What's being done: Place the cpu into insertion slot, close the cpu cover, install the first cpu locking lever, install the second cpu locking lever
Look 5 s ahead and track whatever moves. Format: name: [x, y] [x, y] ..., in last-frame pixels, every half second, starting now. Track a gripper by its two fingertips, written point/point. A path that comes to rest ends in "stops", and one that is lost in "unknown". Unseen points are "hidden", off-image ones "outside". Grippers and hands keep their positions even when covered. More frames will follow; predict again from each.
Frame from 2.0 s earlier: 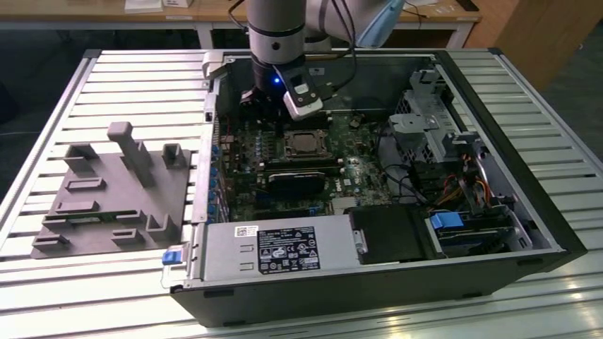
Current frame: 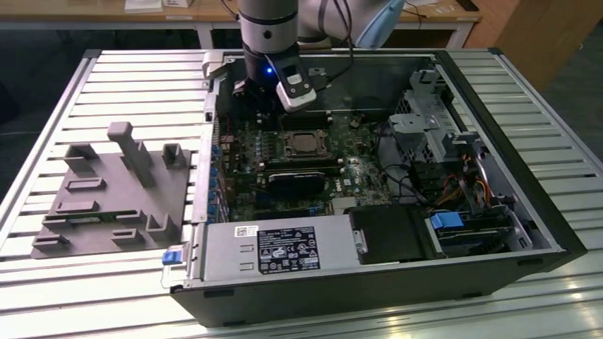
metal cpu locking lever: [281, 121] [281, 121] [281, 121] [281, 121] [281, 121] [281, 121] [285, 122] [290, 123] [295, 124] stops
gripper: [276, 130]/[276, 130] [273, 125]/[273, 125] [271, 121]/[271, 121] [270, 116]/[269, 116] [270, 116]/[269, 116] [271, 116]/[271, 116] [276, 116]/[276, 116] [283, 116]/[283, 116] [289, 116]/[289, 116] [290, 116]/[290, 116] [294, 116]/[294, 116]

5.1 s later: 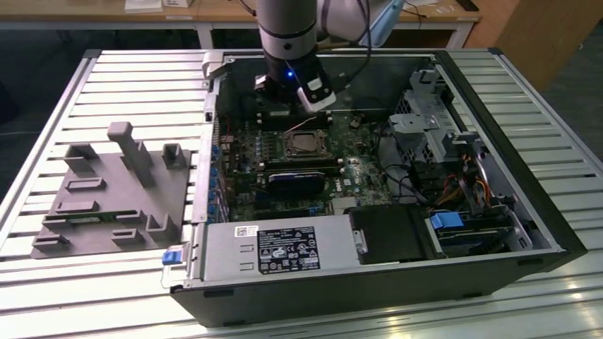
gripper: [295, 115]/[295, 115] [298, 116]/[298, 116] [300, 117]/[299, 117] [299, 119]/[299, 119] [300, 120]/[300, 120] [302, 121]/[302, 121] stops

